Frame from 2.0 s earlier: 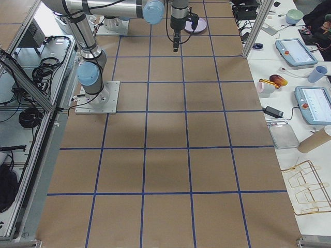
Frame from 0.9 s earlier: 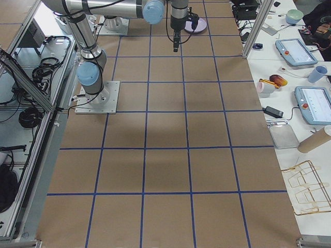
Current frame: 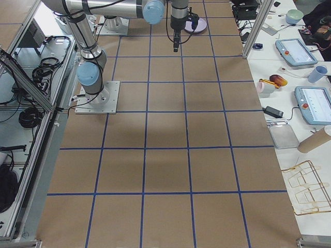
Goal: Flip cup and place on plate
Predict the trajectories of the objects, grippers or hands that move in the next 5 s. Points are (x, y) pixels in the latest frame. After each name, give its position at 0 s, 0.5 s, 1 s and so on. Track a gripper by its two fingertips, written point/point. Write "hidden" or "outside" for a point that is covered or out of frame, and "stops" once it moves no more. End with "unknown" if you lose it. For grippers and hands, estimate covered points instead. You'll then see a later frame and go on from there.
robot's left gripper: outside outside outside outside outside outside outside outside outside (185, 0)/(185, 1) (185, 7)/(185, 8)

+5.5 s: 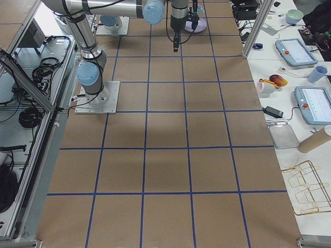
teal faceted cup: (197, 10) (197, 13) (197, 16) stops
robot's left gripper: (185, 12)/(185, 13) (184, 14)/(184, 15) (184, 16)/(185, 17) (184, 15)/(185, 19) (184, 10)/(185, 16) (185, 2)/(187, 8) outside outside outside stops

